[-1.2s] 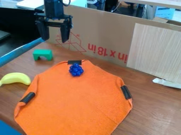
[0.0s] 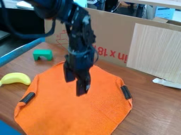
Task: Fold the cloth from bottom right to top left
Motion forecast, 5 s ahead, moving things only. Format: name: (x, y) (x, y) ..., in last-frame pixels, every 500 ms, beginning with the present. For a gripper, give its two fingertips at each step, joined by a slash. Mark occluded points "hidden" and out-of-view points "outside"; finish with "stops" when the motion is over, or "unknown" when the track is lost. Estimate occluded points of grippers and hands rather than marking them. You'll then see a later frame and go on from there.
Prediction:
orange cloth: (73, 102) (73, 102) (73, 102) (73, 102) (73, 100) (73, 94) (70, 88) (66, 82) (68, 77) (71, 76) (72, 75)
black robot gripper: (70, 82)/(81, 95) (71, 104)/(80, 120) outside outside outside outside (65, 81)/(67, 82) (58, 65)/(59, 67) (62, 57)/(63, 59) (64, 56)/(66, 58) (66, 56)/(67, 57)

